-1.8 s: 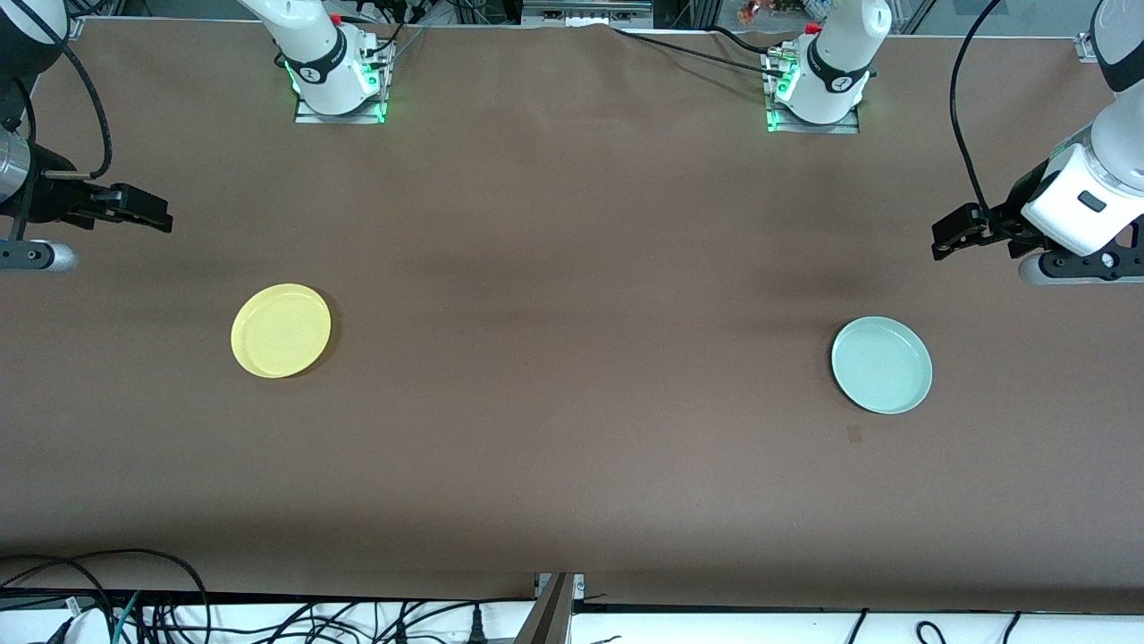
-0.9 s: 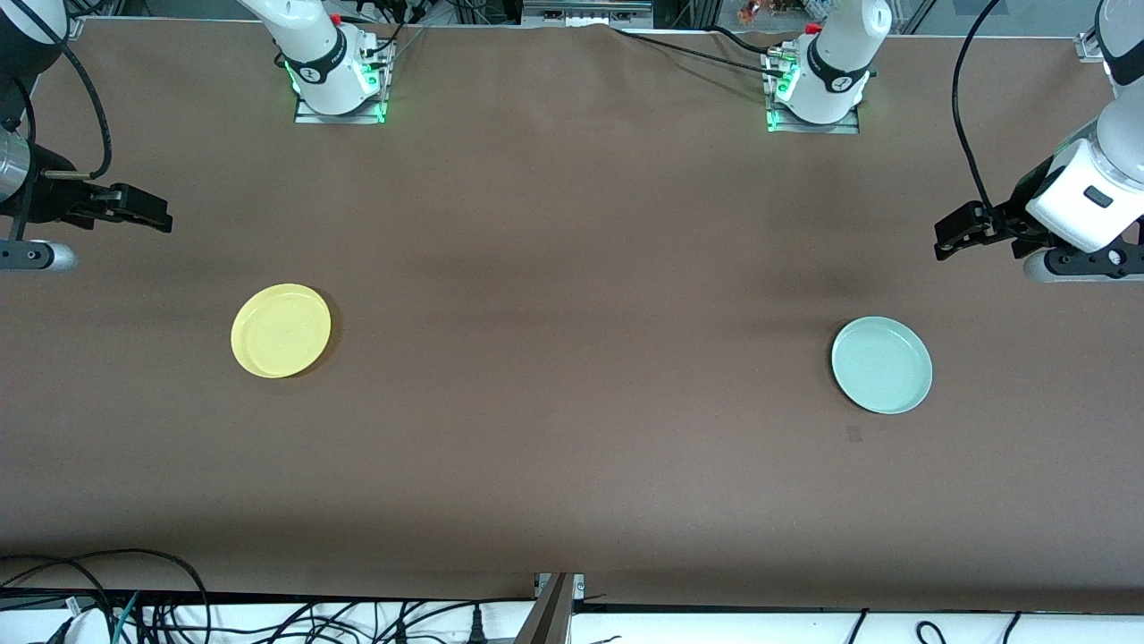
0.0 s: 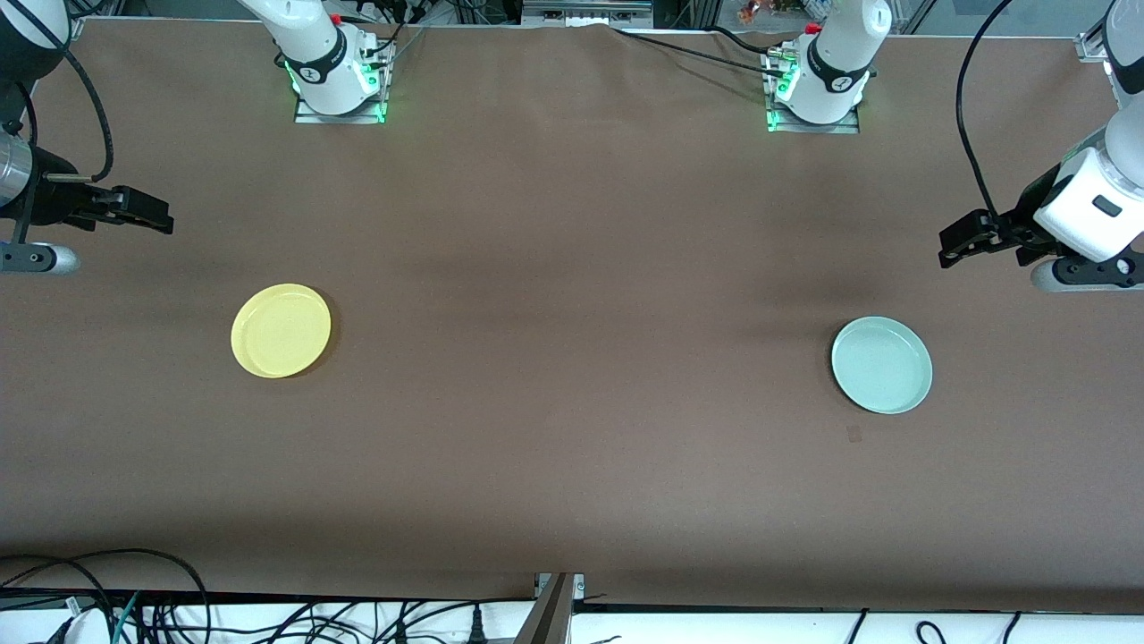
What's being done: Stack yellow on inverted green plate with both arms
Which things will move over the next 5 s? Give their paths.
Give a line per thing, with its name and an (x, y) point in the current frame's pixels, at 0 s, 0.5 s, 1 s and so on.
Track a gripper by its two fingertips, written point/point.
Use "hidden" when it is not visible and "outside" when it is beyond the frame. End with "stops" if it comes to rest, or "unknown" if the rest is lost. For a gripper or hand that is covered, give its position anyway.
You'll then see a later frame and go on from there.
robot's left gripper: (943, 260)/(1014, 259) (939, 262)/(1010, 262) (946, 261)/(1013, 260) (946, 261)/(1013, 260) (948, 263)/(1016, 263) (945, 271)/(1011, 270) (934, 298)/(997, 296) (920, 334)/(975, 330) (920, 364)/(972, 362) (900, 359)/(947, 358) (906, 361)/(944, 359)

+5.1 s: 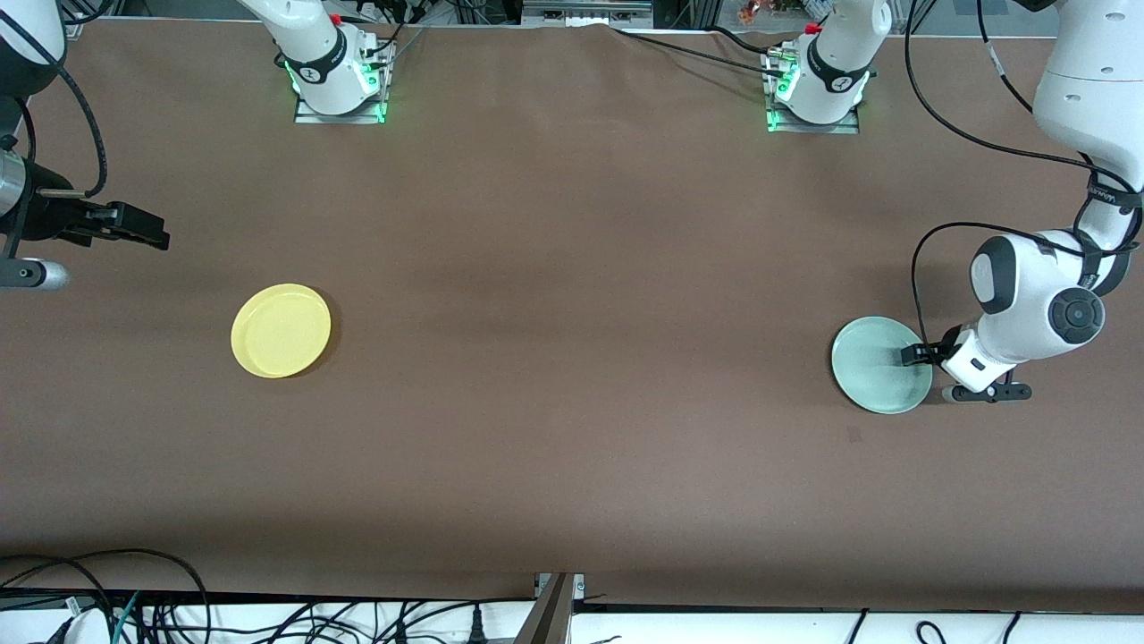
green plate: (881, 365) (881, 364) (874, 358) (826, 351) (748, 344) (678, 341) (642, 350) (616, 353) (596, 326) (584, 314) (572, 301)
robot's left gripper: (905, 361)/(942, 359) (924, 365)/(928, 366) (929, 362)/(931, 362) (893, 353)/(895, 353) (799, 329)/(802, 329) (715, 308)/(717, 308) (677, 324)/(679, 323) (642, 324)/(643, 324) (613, 294)/(614, 293) (596, 280)/(597, 279) (583, 266)/(585, 263)
robot's right gripper: (92, 239)/(163, 243) (92, 239)/(162, 243) (92, 239)/(162, 243) (92, 240)/(162, 243) (100, 242)/(169, 245) (113, 246)/(179, 248) (113, 257)/(175, 262) (140, 288)/(199, 294) (162, 322)/(216, 323) (183, 328)/(232, 329) (184, 330)/(229, 330)

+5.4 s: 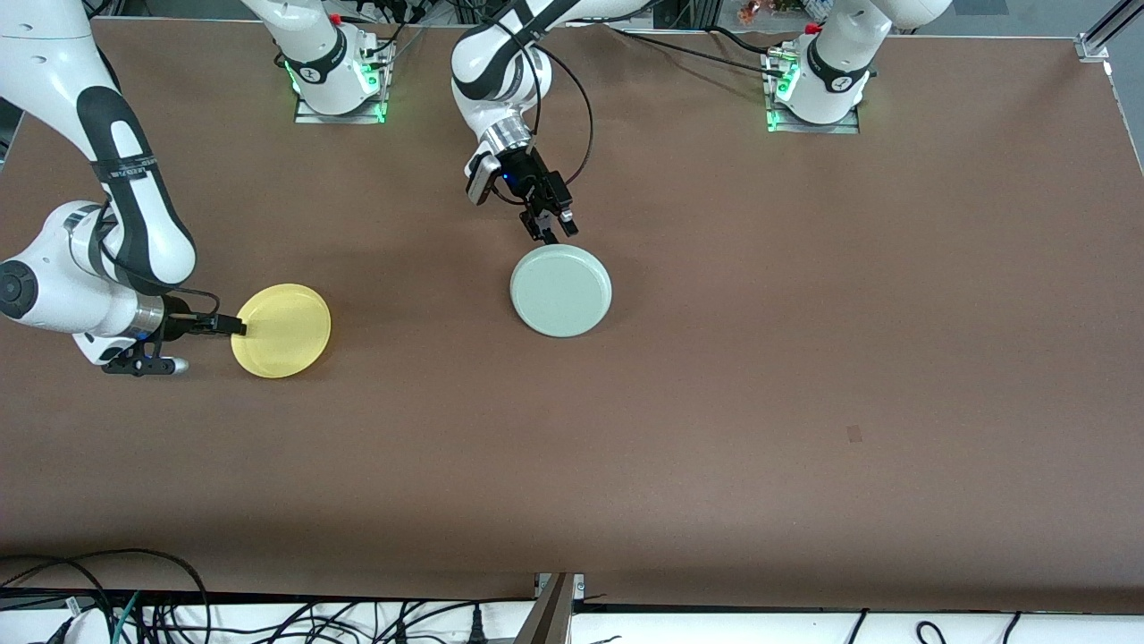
yellow plate: (281, 331) (281, 331) (281, 331) (282, 331) (287, 334) (325, 334) (377, 328) (445, 306) (514, 284) (566, 268) (556, 277)
robot's left gripper: (561, 253)/(576, 236) (548, 234)/(577, 216) (510, 226)/(550, 213) (518, 276)/(565, 261) (574, 297)/(630, 284) (697, 311)/(760, 302) (854, 280)/(923, 279) (969, 235)/(1042, 231) (983, 215)/(1054, 207) (995, 211)/(1065, 202) (998, 218)/(1071, 211)
robot's right gripper: (199, 329)/(242, 330) (213, 325)/(253, 327) (216, 324)/(255, 326) (233, 327)/(250, 327) (241, 330)/(242, 330) (264, 341)/(265, 341) (332, 334)/(332, 334) (426, 306)/(426, 306) (497, 283)/(498, 283) (516, 270)/(517, 270) (508, 278)/(508, 278)

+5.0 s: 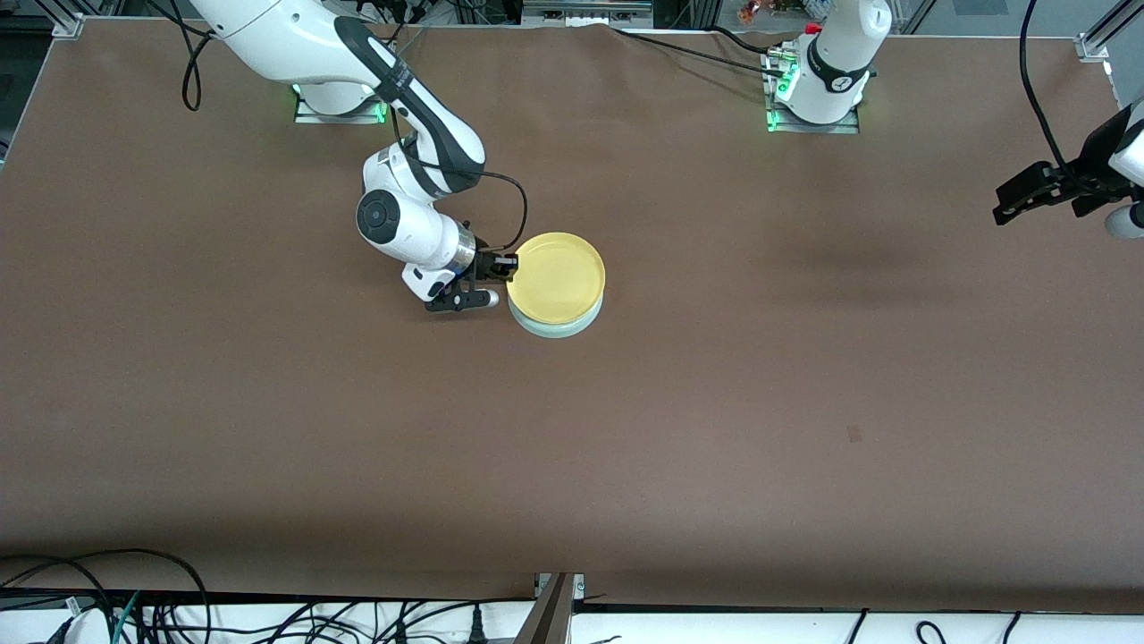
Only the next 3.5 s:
robot's left gripper: (998, 218)/(1071, 210) (939, 241)/(1010, 241) (938, 249)/(1010, 248) stops
robot's right gripper: (508, 278)/(508, 278) (507, 281)/(509, 281) (480, 298)/(513, 294) (346, 319)/(398, 315) (194, 319)/(255, 314) (112, 294)/(180, 292) (59, 231)/(134, 229) (67, 210)/(141, 208)

